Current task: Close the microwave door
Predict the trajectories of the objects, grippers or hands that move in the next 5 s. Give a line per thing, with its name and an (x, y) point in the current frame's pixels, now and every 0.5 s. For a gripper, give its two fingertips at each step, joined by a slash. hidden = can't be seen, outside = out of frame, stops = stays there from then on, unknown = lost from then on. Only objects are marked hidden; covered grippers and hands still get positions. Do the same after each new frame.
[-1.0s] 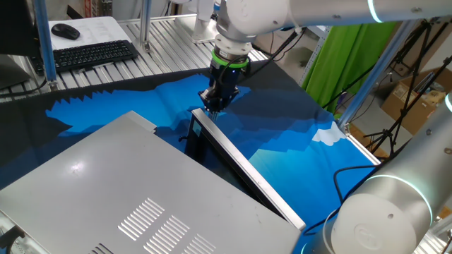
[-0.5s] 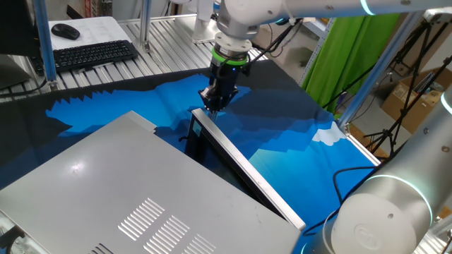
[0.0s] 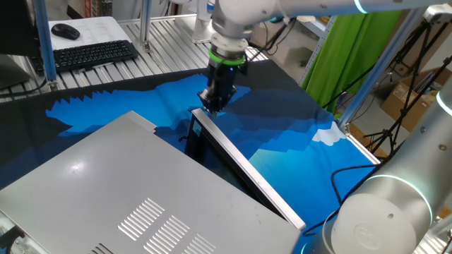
microwave door with silver edge: (235, 173) (235, 173) (234, 173) (232, 174) (229, 176) (227, 178) (224, 180) stops
gripper: (212, 121)/(212, 121) (220, 135)/(220, 135) (216, 142)/(216, 142) (210, 148)/(210, 148) (202, 150)/(202, 150) (195, 155)/(195, 155) (188, 164)/(188, 164) (186, 167)/(186, 167) (183, 154)/(183, 154) (188, 138)/(188, 138) (204, 118)/(204, 118)

